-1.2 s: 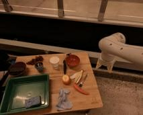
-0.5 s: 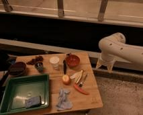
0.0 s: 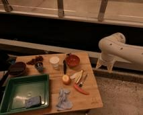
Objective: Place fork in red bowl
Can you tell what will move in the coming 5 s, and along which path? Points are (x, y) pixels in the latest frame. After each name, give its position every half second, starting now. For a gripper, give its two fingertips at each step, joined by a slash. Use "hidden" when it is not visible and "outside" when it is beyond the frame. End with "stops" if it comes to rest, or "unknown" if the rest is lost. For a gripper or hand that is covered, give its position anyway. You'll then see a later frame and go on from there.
robot's right gripper: (98, 67)/(112, 71) (98, 67)/(112, 71) (97, 67)/(112, 71) (89, 67)/(103, 70) (84, 68)/(97, 70) (84, 68)/(98, 70) (83, 73)/(96, 76) (82, 77)/(94, 80) (81, 79)/(93, 82) (82, 79)/(93, 81) (85, 80)/(88, 80)

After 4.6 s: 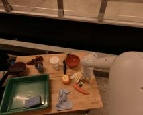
metal fork: (83, 81) (84, 82) (85, 81) (89, 74) (89, 67) (85, 60) (79, 59) (73, 58) (71, 59) (72, 60) (72, 61)
robot's right gripper: (82, 79)/(92, 81) (85, 80)/(87, 80) (87, 80)/(88, 80) (90, 73)/(91, 73) (91, 66)/(92, 66) (88, 58)/(88, 58) (79, 54)/(79, 54) (73, 55)/(73, 55) (70, 57)/(75, 58) (68, 56)/(80, 59) (68, 56)/(80, 59)

